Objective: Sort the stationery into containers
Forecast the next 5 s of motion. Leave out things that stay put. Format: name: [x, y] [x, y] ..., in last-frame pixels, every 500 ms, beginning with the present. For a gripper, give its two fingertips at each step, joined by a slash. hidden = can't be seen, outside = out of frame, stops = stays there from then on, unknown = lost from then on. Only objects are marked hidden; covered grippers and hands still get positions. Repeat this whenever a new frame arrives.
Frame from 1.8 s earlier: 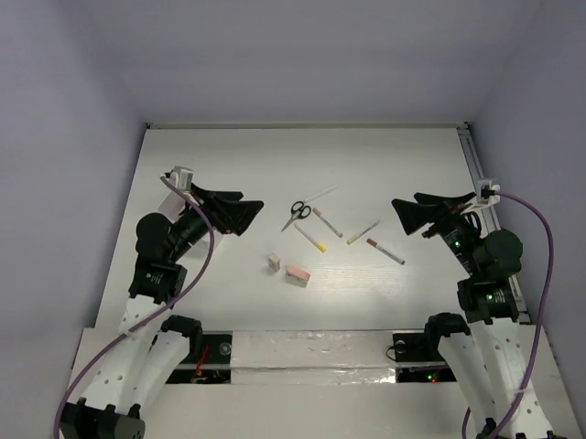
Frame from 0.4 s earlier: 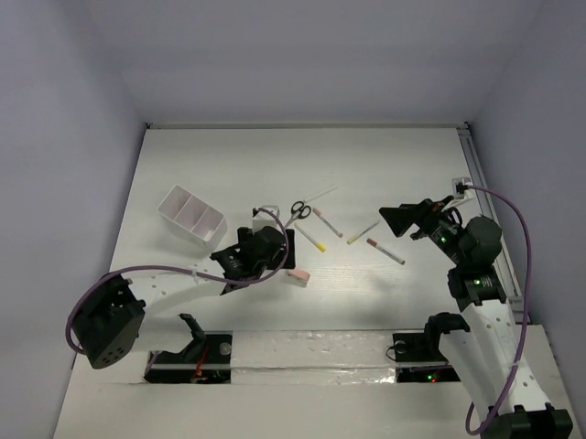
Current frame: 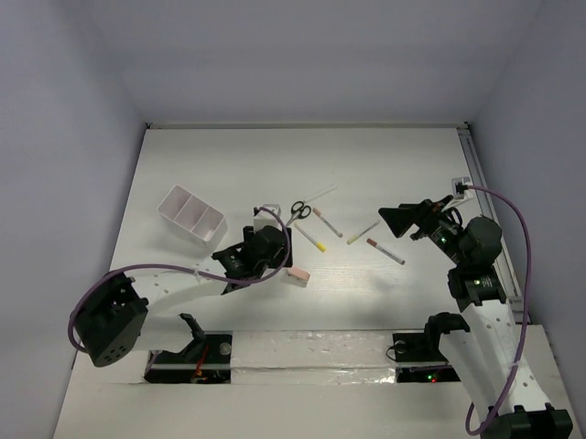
robot's left gripper: [266, 249]/[289, 251] [267, 254]/[283, 255] [270, 255]/[278, 256] [258, 193]/[267, 192] [171, 170]/[180, 166] [167, 188]/[176, 184] [168, 189]/[178, 185] [171, 188]/[193, 179] [285, 255]/[309, 257] [302, 277]/[327, 276] [292, 280]/[317, 278]

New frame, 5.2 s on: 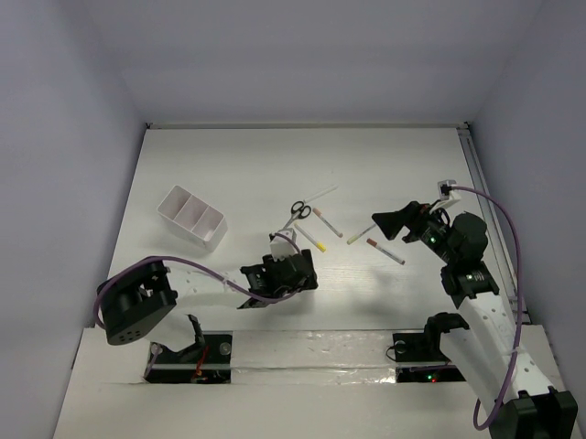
robot's left gripper: [290, 277]/[314, 275] [289, 263]/[311, 260] [273, 270]/[302, 266] [288, 277]/[313, 275] [296, 273]/[309, 272] [282, 244]/[290, 245] [188, 177]/[196, 176] [171, 181]/[179, 181] [178, 190]/[185, 191] [173, 196]/[181, 197] [172, 201]/[180, 202]

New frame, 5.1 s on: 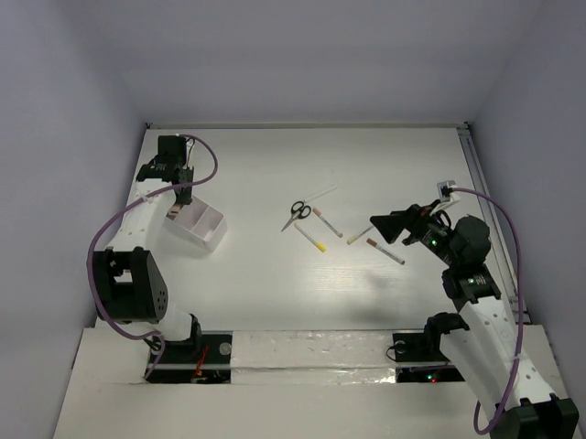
black-handled scissors: [297, 214] [297, 214] [297, 214] hidden hidden hidden hidden hidden hidden hidden [182, 187]
robot's left gripper: [171, 200]/[180, 202] [165, 200]/[180, 201] [205, 161]/[235, 168] [298, 203]/[326, 215] [310, 206]/[320, 210] [307, 207]/[314, 210] [306, 213]/[311, 215] [308, 209]/[310, 210] [292, 203]/[294, 204] [217, 171]/[219, 170] [193, 179]/[195, 178]

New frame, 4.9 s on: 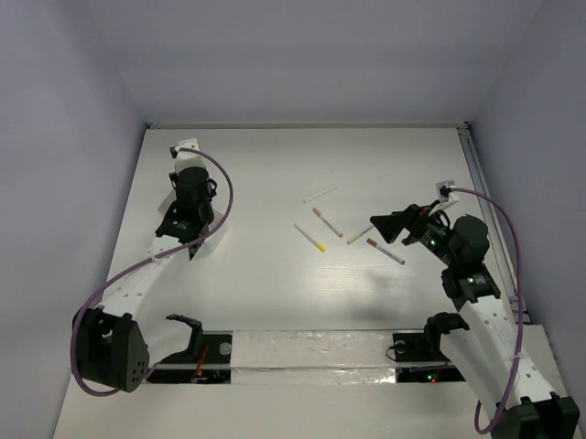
black-handled scissors: [181, 187] [184, 189] [185, 193] [188, 198] hidden [196, 211] stops
yellow-capped marker: [310, 238] [310, 238] [310, 238] [310, 238] [310, 238] [310, 238] [310, 238] [310, 238] [309, 238] [307, 236] [297, 230]
robot's left gripper: [193, 176]/[195, 176] [195, 177]/[197, 176] [195, 182]/[197, 182] [189, 184]/[197, 183] [180, 180]/[207, 175] [227, 175]/[230, 175] [298, 208]/[305, 208] [300, 231]/[314, 229] [300, 225]/[311, 224] [301, 223]/[309, 223] [300, 220]/[304, 221]

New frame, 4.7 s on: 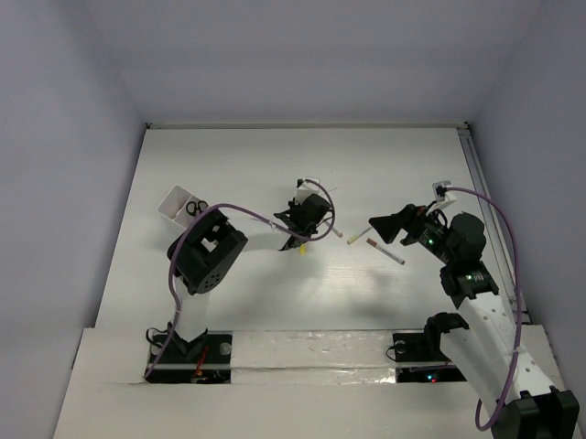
yellow-capped marker: [303, 235] [291, 225] hidden hidden hidden hidden hidden hidden hidden hidden hidden
robot's left gripper: [303, 221]/[306, 221] [293, 207]/[297, 208] [201, 180]/[206, 180] [200, 183]/[204, 182] [196, 191]/[200, 191] [202, 197]/[206, 196] [196, 195]/[200, 194] [193, 199]/[199, 198] [195, 195]/[212, 192] [281, 153]/[298, 157] [321, 177]/[333, 185]

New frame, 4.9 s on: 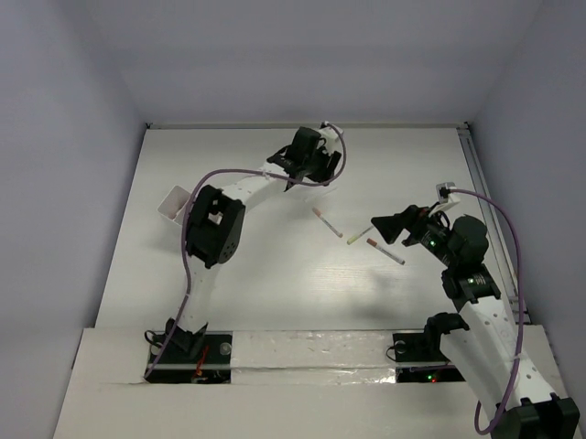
thin white pen: [320, 194] [320, 194] [304, 192] [264, 187] [228, 188] [220, 208] [216, 208] [217, 211] hidden hidden hidden
robot's left gripper: [319, 168]/[332, 176] [326, 183]/[336, 191] [330, 182]/[333, 184] [295, 169]/[298, 170] [225, 163]/[229, 163] [203, 180]/[207, 180] [202, 183]/[205, 182] [201, 186]/[207, 186] [198, 185]/[215, 182] [296, 183]/[313, 183] [312, 214]/[331, 212]

